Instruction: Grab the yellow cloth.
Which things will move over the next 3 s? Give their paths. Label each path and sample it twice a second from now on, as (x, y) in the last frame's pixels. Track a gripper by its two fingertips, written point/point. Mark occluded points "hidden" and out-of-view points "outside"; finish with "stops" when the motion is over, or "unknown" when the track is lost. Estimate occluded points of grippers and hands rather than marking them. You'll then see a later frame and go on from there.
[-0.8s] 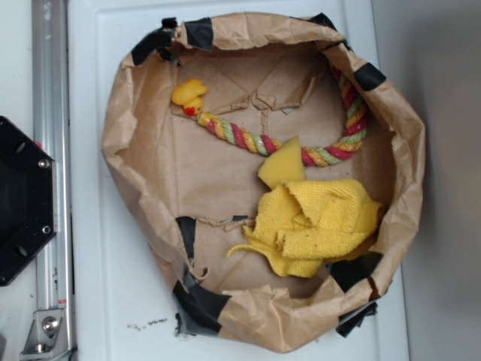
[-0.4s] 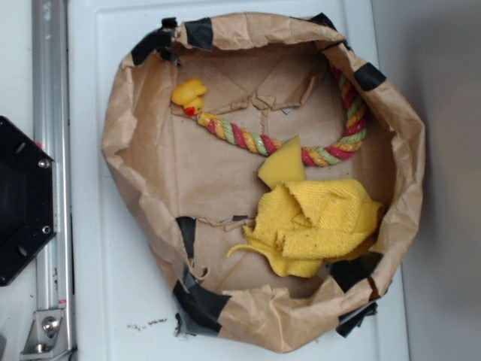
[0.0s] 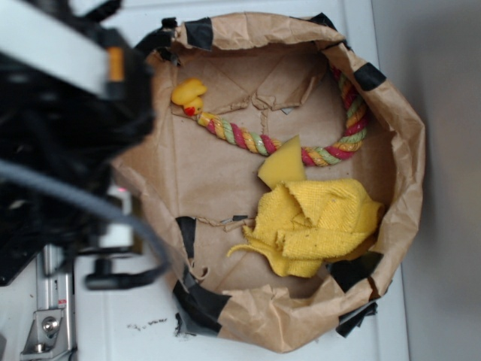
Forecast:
yellow cloth: (310, 226) (310, 226) (310, 227) (301, 230) (292, 231) (288, 193) (285, 156)
black robot gripper: (75, 150)/(143, 154) (255, 168)/(327, 181) (307, 202)/(362, 218) (277, 207)/(298, 214) (263, 205)/(278, 211) (257, 171)/(273, 175) (251, 136)/(268, 140)

